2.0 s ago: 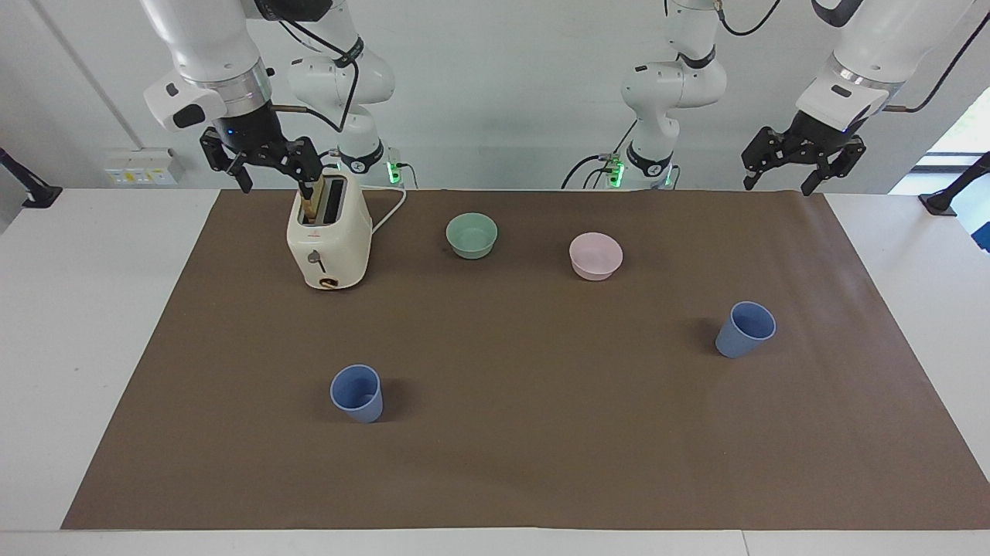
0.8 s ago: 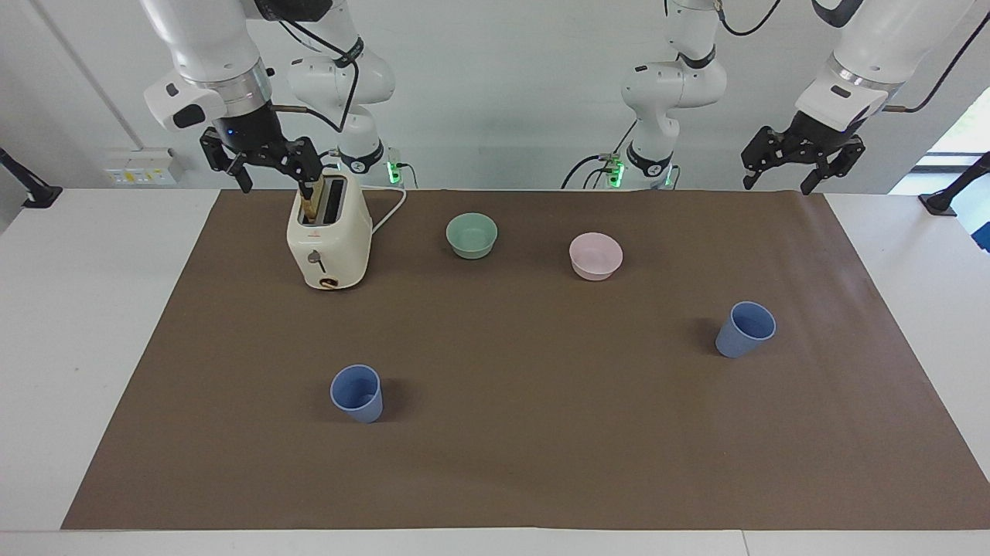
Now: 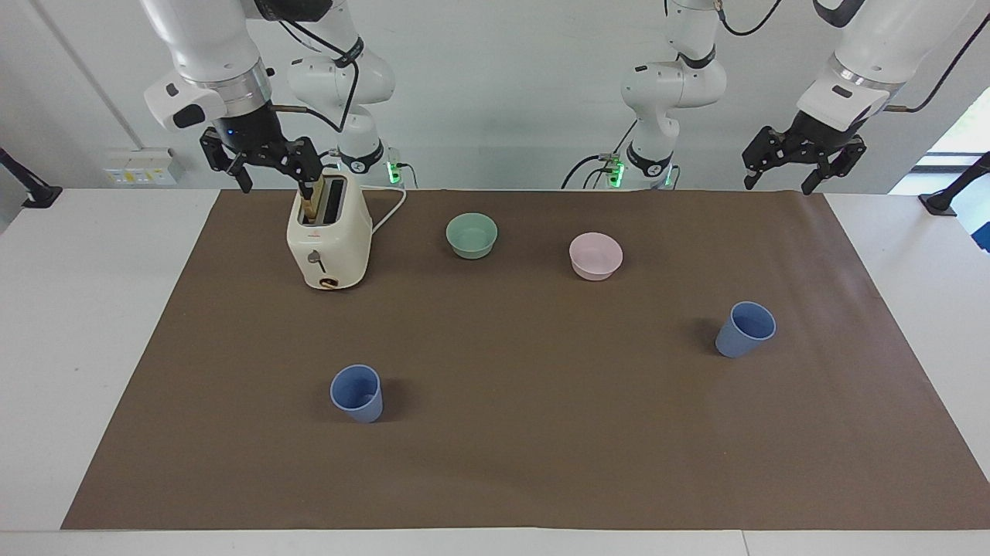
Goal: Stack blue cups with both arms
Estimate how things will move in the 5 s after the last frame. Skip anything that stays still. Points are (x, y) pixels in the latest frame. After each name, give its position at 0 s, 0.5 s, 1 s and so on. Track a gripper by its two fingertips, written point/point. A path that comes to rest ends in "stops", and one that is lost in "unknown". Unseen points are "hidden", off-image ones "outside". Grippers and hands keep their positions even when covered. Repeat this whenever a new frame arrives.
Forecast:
robot's left gripper: (752, 185)/(806, 189) (755, 185)/(809, 188) (757, 185)/(811, 188) (784, 188)/(836, 189) (807, 241)/(853, 234) (790, 289)/(824, 272) (763, 319)/(794, 300) (758, 323)/(787, 304) (756, 325)/(778, 311) (765, 323)/(767, 322) (764, 306)/(766, 305)

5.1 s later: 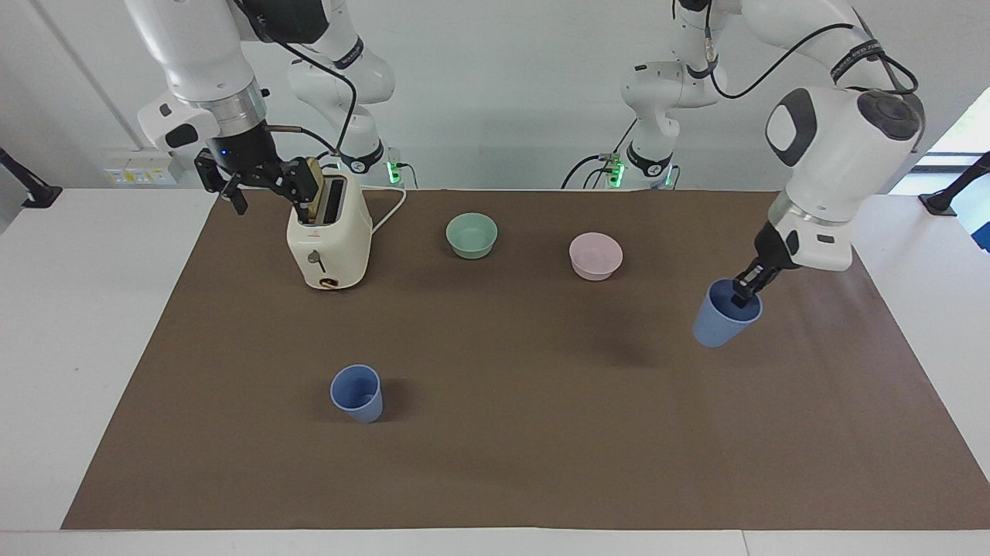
blue cup: (727, 312) (632, 316) (563, 326) (547, 327) stops
blue cup: (356, 392) (356, 392) (356, 392) (356, 392) (356, 392) (356, 392) (349, 393) (360, 377) (409, 338) (503, 286) (529, 284)
robot's left gripper: (742, 301)/(744, 300) (642, 303)/(643, 302) (571, 316)/(573, 315) (559, 316)/(560, 315) (557, 322)/(560, 320) (561, 332)/(589, 314) (606, 325)/(642, 307) (679, 287)/(723, 276) (732, 261)/(783, 258) (748, 221)/(802, 223) (756, 196)/(812, 198)
robot's right gripper: (246, 208)/(302, 214) (251, 257)/(307, 261) (262, 319)/(316, 322) (283, 351)/(334, 353) (306, 367)/(355, 368) (306, 381)/(348, 383) (319, 384)/(332, 385) (314, 383)/(316, 383) (381, 328)/(383, 328) (479, 273)/(481, 273) (513, 269)/(516, 269)

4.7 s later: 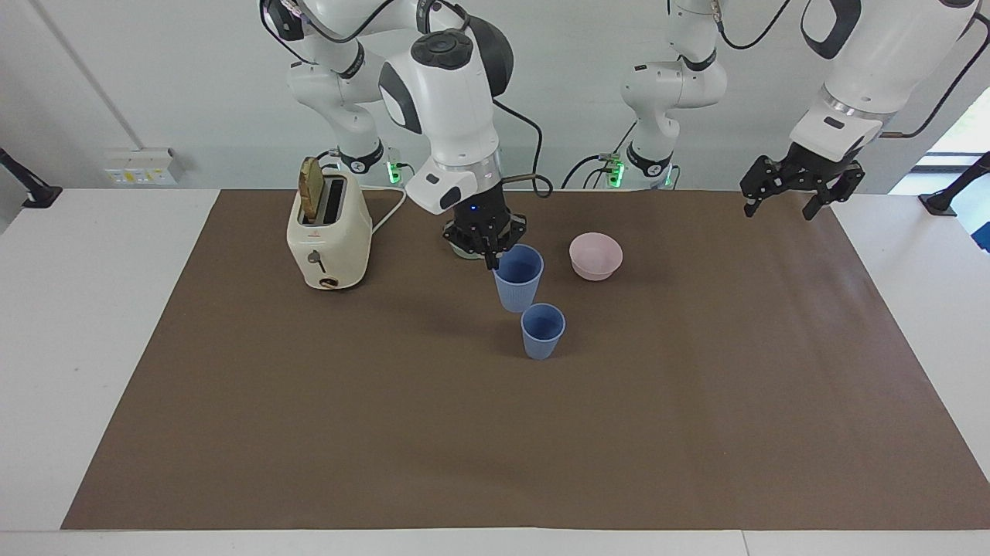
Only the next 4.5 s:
blue cup: (518, 278) (539, 289) (550, 300) (546, 308) (543, 317) stops
robot's left gripper: (754, 208)/(809, 209) (757, 189)/(814, 191) (752, 185)/(809, 187) (753, 180)/(808, 182) stops
robot's right gripper: (501, 265)/(503, 265) (526, 280)/(528, 280) (525, 293)/(527, 293) (522, 299)/(524, 299) (520, 310)/(522, 310) (514, 315)/(525, 314) (453, 293)/(503, 294) (337, 228)/(391, 236) (310, 199)/(366, 209) (294, 199)/(351, 208)

